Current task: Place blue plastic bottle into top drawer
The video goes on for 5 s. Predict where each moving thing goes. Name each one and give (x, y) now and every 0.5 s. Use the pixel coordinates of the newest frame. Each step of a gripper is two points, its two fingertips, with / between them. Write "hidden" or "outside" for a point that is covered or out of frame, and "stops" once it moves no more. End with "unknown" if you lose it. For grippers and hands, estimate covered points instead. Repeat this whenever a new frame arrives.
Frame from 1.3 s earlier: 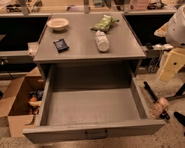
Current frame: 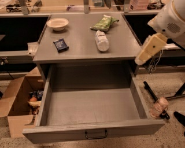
clear plastic bottle with blue label: (102, 41) (102, 41) (102, 41) (102, 41) (102, 41) (102, 41) (101, 41) (100, 41) (101, 36) (106, 30) (106, 30)
robot gripper with yellow fingers: (138, 63)/(140, 53) (122, 46)/(128, 40) (112, 40)/(121, 34) (104, 39)/(117, 33) (97, 38)/(113, 32) (91, 40)/(117, 34) (90, 42)/(114, 37) (91, 45)/(108, 41) (95, 40)/(107, 35) (99, 35)/(107, 30) (99, 35)/(107, 30)

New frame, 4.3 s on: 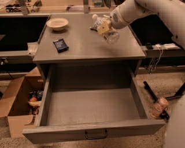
clear plastic bottle with blue label: (106, 30) (106, 30) (104, 35) (102, 43) (102, 50) (100, 57) (98, 69) (100, 81) (102, 88) (103, 90) (102, 91)
robot gripper with yellow fingers: (99, 34)/(108, 30) (99, 35)/(107, 30) (97, 41)/(105, 35) (97, 49)/(103, 43) (99, 58)/(103, 50) (97, 64)/(101, 56) (95, 76)/(99, 69) (98, 88)/(102, 81) (100, 94)/(104, 87) (101, 96)/(105, 90) (100, 97)/(105, 89)

